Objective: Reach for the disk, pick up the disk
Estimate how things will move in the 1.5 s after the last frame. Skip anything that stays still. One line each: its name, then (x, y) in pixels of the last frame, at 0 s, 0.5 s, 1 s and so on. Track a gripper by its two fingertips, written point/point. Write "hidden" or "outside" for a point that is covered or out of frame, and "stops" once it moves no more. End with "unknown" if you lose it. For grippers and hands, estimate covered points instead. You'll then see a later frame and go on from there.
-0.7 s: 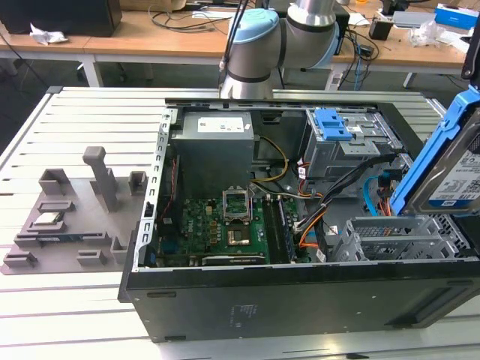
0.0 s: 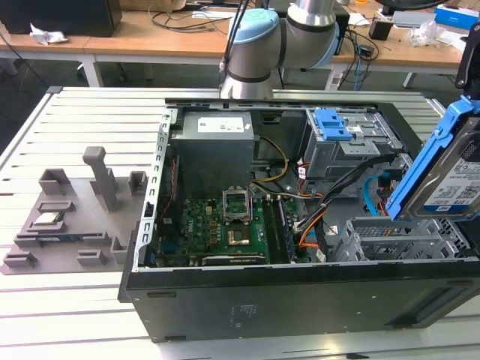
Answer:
hard disk in blue caddy: (461, 163) (446, 167) (434, 171) (426, 174)
black robot gripper: (477, 156)/(472, 148) (458, 161)/(454, 153) (445, 166)/(440, 158) (434, 170)/(431, 161)

